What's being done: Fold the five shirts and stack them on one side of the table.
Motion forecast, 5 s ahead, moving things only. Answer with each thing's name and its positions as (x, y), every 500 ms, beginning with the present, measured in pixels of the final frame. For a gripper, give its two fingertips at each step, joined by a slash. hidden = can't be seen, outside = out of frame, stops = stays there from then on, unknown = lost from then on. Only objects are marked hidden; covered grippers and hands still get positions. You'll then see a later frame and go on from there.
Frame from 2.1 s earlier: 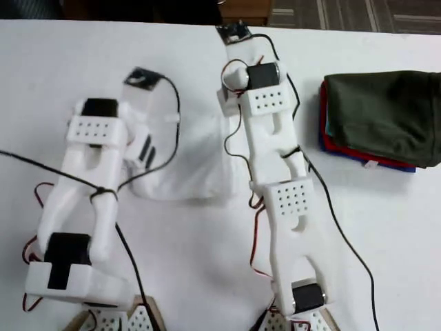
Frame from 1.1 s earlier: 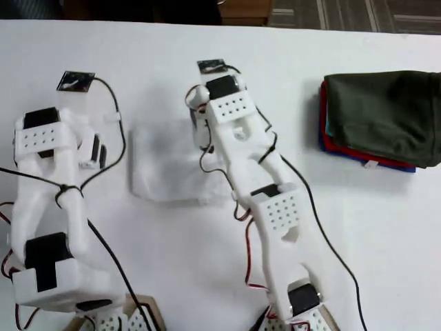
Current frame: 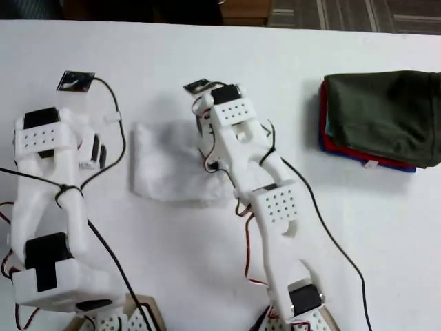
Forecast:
white shirt: (187, 161) (237, 119) (303, 99) (358, 98) (380, 101) (392, 104) (393, 108) (391, 109) (386, 111) (387, 111) (393, 110)
right gripper: (207, 152)/(213, 165) (253, 101)/(258, 108) (321, 86)/(324, 93) (388, 89)/(390, 95) (411, 96)/(412, 102) (424, 99)/(424, 110) (420, 90)/(416, 117) (343, 92)/(341, 120) (353, 94)/(350, 117) (383, 97)/(383, 109) (402, 106)/(402, 115)

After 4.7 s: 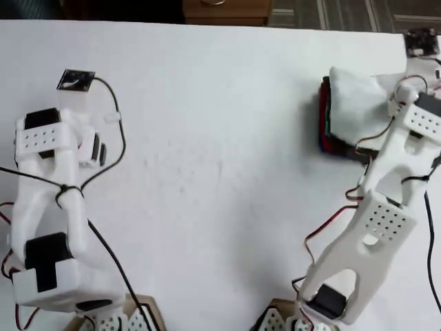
white shirt: (387, 110) (398, 110) stops
left gripper: (95, 161)/(102, 166) (95, 161)/(102, 166) (95, 177)/(102, 180) (95, 193)/(103, 194) (96, 204)/(103, 204) (98, 206)/(105, 206) (103, 211)/(110, 210) (115, 218)/(121, 217) (138, 227)/(144, 226) stops
right gripper: (396, 103)/(396, 112) (406, 108)/(405, 117) (374, 113)/(371, 120) (341, 118)/(337, 124) (318, 136)/(313, 138) (307, 172)/(302, 171) (304, 192)/(297, 190) (301, 208)/(294, 207) (297, 221)/(291, 221) (296, 228)/(289, 227) (296, 228)/(289, 227)

